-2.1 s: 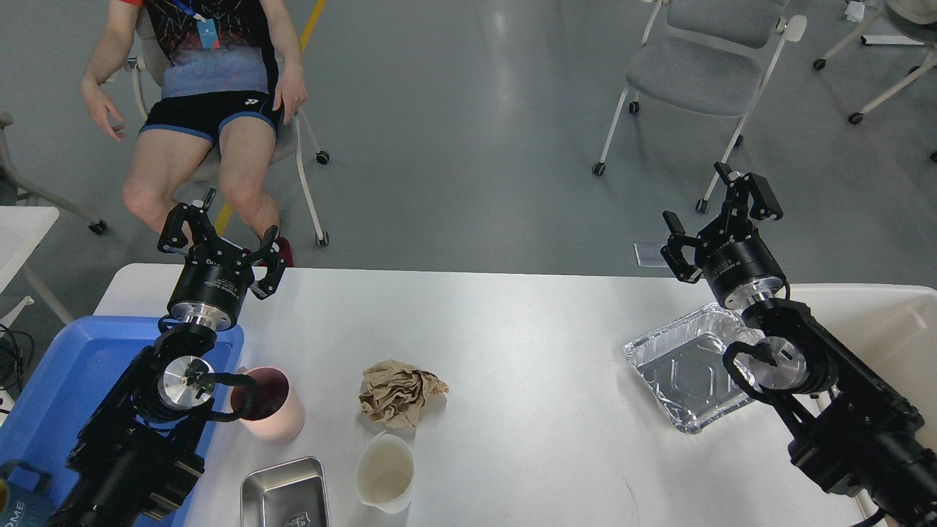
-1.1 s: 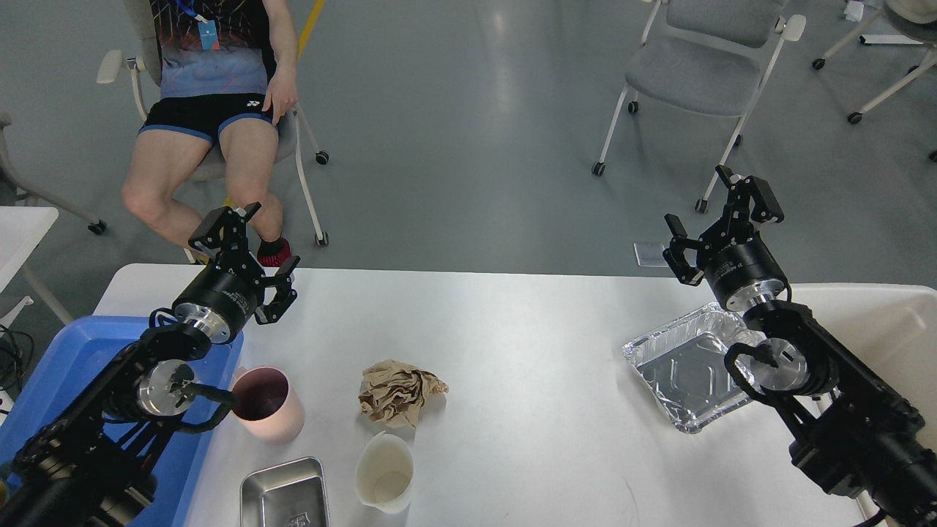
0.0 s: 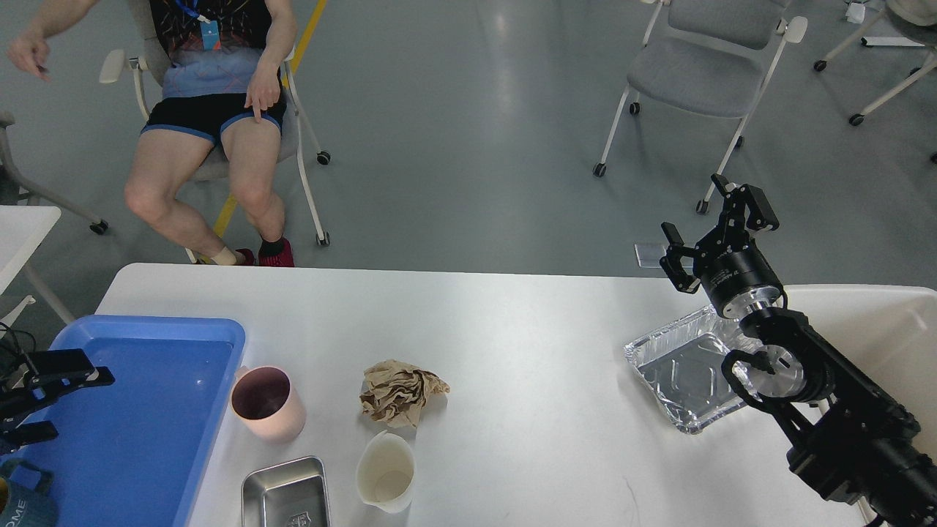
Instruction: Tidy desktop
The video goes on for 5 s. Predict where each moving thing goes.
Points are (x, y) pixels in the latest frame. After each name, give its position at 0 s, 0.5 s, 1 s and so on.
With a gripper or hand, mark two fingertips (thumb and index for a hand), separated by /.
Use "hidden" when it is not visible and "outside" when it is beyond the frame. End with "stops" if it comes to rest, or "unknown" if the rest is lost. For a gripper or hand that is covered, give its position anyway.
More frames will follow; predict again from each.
pink mug: (266, 404) (266, 404) (266, 404) (266, 404) (267, 404) (269, 402) (271, 398) (225, 393) (98, 404) (107, 498) (107, 501)
hand on the left: (44, 64)/(44, 79) (114, 115)/(115, 124) (114, 107)/(117, 118) stops
hand on the right: (246, 105)/(258, 122) (252, 97)/(256, 110) stops
robot's left gripper: (112, 378)/(59, 427) (130, 382)/(77, 427) (158, 376)/(111, 418) (231, 376)/(190, 413) (245, 387)/(218, 413) (236, 414)/(227, 421) (245, 409)/(245, 409) (178, 400)/(178, 400) (56, 415)/(56, 415) (56, 520)/(56, 520) (64, 522)/outside

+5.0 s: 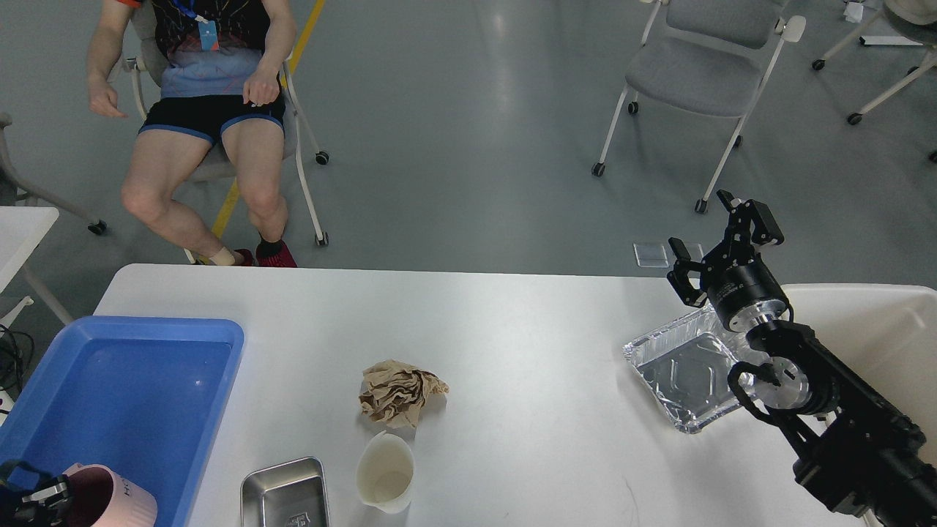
small steel tray: (286, 502) (286, 502) (286, 502) (286, 502) (286, 502) (286, 502) (258, 463) (220, 411) (143, 316) (84, 316) (90, 375)
hand on the left: (116, 104)/(123, 116) (119, 104)/(126, 116) (118, 104)/(125, 116) (115, 107)/(122, 120) (106, 120)/(113, 132) (100, 142)/(110, 154) (108, 153)/(118, 167) (119, 160)/(129, 176) (140, 153)/(152, 169) (151, 151)/(165, 167) (153, 152)/(167, 166)
hand on the right: (243, 100)/(252, 105) (244, 100)/(253, 105) (246, 100)/(255, 105) (246, 100)/(255, 106) (243, 105)/(252, 111) (245, 127)/(254, 133) (242, 144)/(252, 150) (242, 156)/(252, 162) stops
robot's left gripper: (65, 521)/outside (93, 482)/(30, 523) (85, 305)/(31, 343) (150, 307)/(100, 341) (256, 455)/(204, 482) (271, 518)/(262, 523) (260, 523)/(260, 523) (175, 390)/(175, 390) (128, 296)/(128, 296) (64, 370)/(64, 370) (69, 412)/(68, 413)
robot's right gripper: (717, 187)/(674, 230) (717, 187)/(673, 230) (706, 185)/(662, 229) (696, 190)/(653, 233) (693, 193)/(649, 236) (694, 196)/(651, 238) (694, 195)/(651, 238) (688, 195)/(646, 238) (685, 197)/(644, 240) stops

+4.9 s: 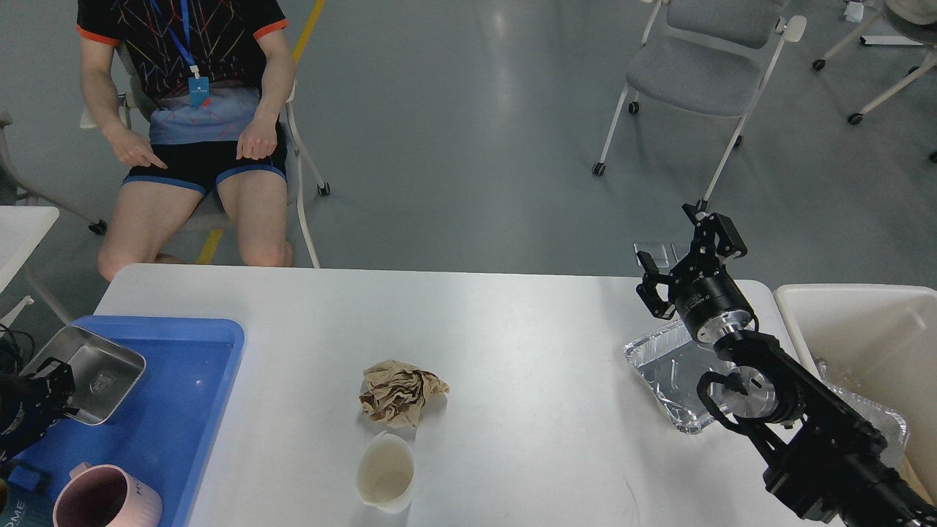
small steel tray: (86, 375) (117, 376) (145, 365) stops
hand on the left: (152, 152)/(167, 167) (157, 146)/(170, 161) (159, 141)/(168, 153) (157, 138)/(166, 148) (159, 132)/(168, 142) stops
hand on the right: (237, 155)/(246, 160) (237, 150)/(246, 154) (239, 145)/(247, 150) (236, 140)/(245, 144) (237, 134)/(246, 138) stops
robot's left gripper: (68, 410)/(68, 411) (96, 404)/(84, 422) (138, 334)/(114, 388) (194, 169)/(217, 228) (232, 190)/(278, 233) (267, 208)/(308, 251) (287, 218)/(324, 263) (284, 229)/(321, 274) (284, 233)/(321, 278) (289, 237)/(325, 281) (284, 245)/(321, 289)
robot's right gripper: (683, 201)/(642, 244) (683, 201)/(642, 244) (682, 209)/(642, 252) (681, 209)/(641, 252) (673, 211)/(633, 253) (715, 201)/(691, 254) (847, 314)/(873, 370) (824, 354)/(863, 399) (838, 381)/(890, 418) (771, 349)/(821, 376) (739, 351)/(790, 372)

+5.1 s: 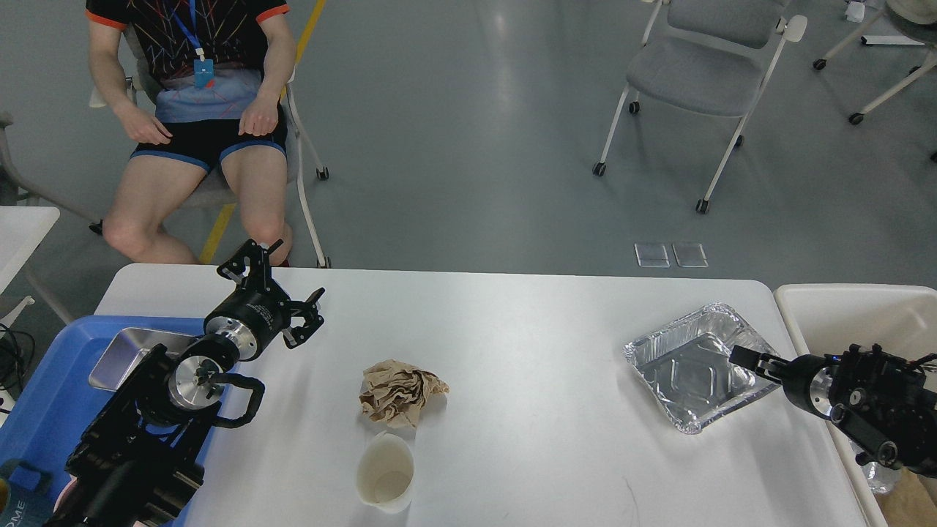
aluminium foil tray: (707, 367) (690, 371) (669, 386) (651, 386) (639, 389) (638, 392) (637, 391) (637, 391) (637, 391) (637, 391) (626, 394)
robot's right gripper: (733, 352)/(777, 368) (729, 374)/(729, 374) (691, 355)/(691, 355) (669, 359)/(669, 359) (644, 342)/(686, 359) (732, 359)/(781, 380) (876, 394)/outside (776, 397)/(829, 427) (690, 411)/(732, 449) (665, 435)/(674, 444) (662, 430)/(662, 430)

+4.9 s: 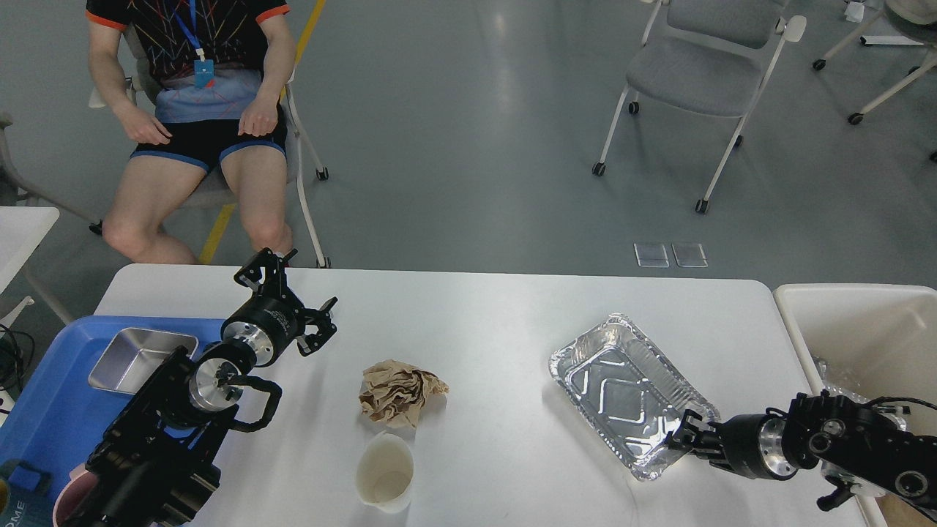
aluminium foil tray: (632, 395) (599, 387) (572, 336) (559, 304) (552, 287) (549, 301) (542, 317) (539, 320) (547, 315) stops
hand on the right: (239, 130)/(247, 135) (239, 130)/(247, 135) (240, 130)/(249, 135) (232, 127)/(239, 134) (211, 126)/(218, 132) stops
robot's left gripper: (298, 255)/(333, 299) (297, 254)/(332, 298) (297, 256)/(332, 300) (297, 259)/(331, 303) (338, 282)/(361, 331) (348, 353)/(328, 405) (228, 311)/(185, 356) (283, 360)/(236, 398) (359, 436)/(310, 466) (375, 462)/(339, 483) (365, 481)/(365, 481)
robot's right gripper: (666, 436)/(666, 436) (643, 379)/(643, 379) (620, 322)/(620, 322) (607, 310)/(607, 310) (603, 287)/(603, 287) (604, 303)/(604, 303) (594, 315)/(594, 315) (590, 318)/(590, 318) (599, 314)/(599, 314) stops

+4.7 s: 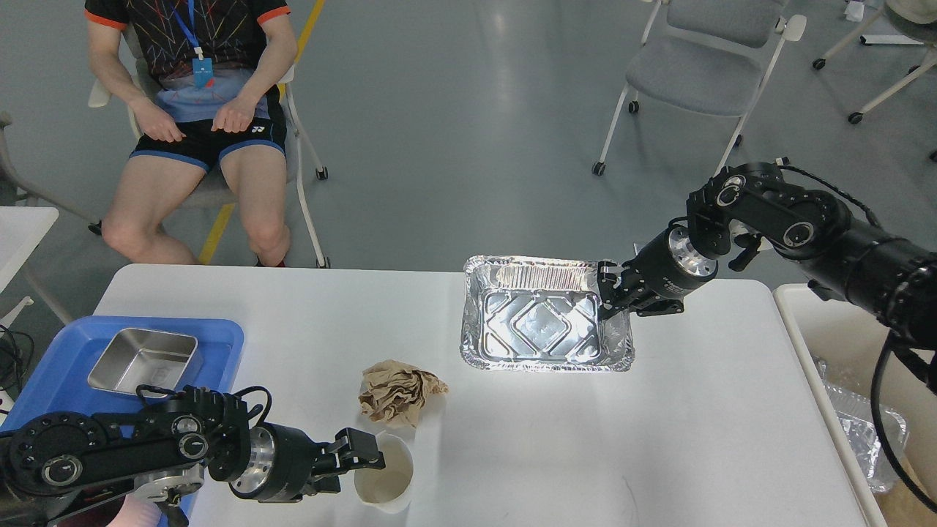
aluminium foil tray: (546, 313) (545, 315) (543, 316) (537, 318) (529, 321) (528, 321) (527, 321) (521, 322) stops
white paper cup: (385, 473) (371, 458) (331, 348) (358, 248) (470, 256) (526, 302) (542, 324) (535, 326) stops
hand on the left: (173, 123)/(182, 138) (181, 118)/(183, 130) (172, 56)/(169, 61) (159, 0)/(155, 0) (156, 0)/(154, 0) (158, 0)/(154, 0) outside outside (178, 54)/(194, 74) (174, 64)/(202, 86) (173, 70)/(206, 91)
hand on the right: (214, 126)/(221, 132) (214, 126)/(221, 132) (215, 125)/(223, 131) (218, 124)/(226, 130) (220, 124)/(228, 130) (220, 125)/(228, 131) (218, 125)/(225, 130) (200, 76)/(197, 92) (179, 40)/(171, 77) (171, 56)/(173, 84) (167, 66)/(174, 86)
robot's left gripper: (373, 467)/(354, 477) (361, 479)/(361, 479) (306, 375)/(306, 375) (326, 234)/(326, 234) (483, 273)/(478, 276) (512, 266)/(468, 294) (431, 249)/(386, 273) (220, 288)/(165, 311) (346, 338)/(302, 366) (409, 374)/(370, 405) (403, 411)/(402, 412)
robot's right gripper: (599, 313)/(599, 313) (597, 316)/(597, 316) (595, 317)/(595, 317) (591, 316)/(591, 316) (580, 317)/(580, 317) (579, 316)/(579, 316) (578, 317)/(578, 317) (572, 320)/(572, 320) (568, 320)/(568, 320) (570, 322)/(570, 322) (573, 326)/(573, 326)

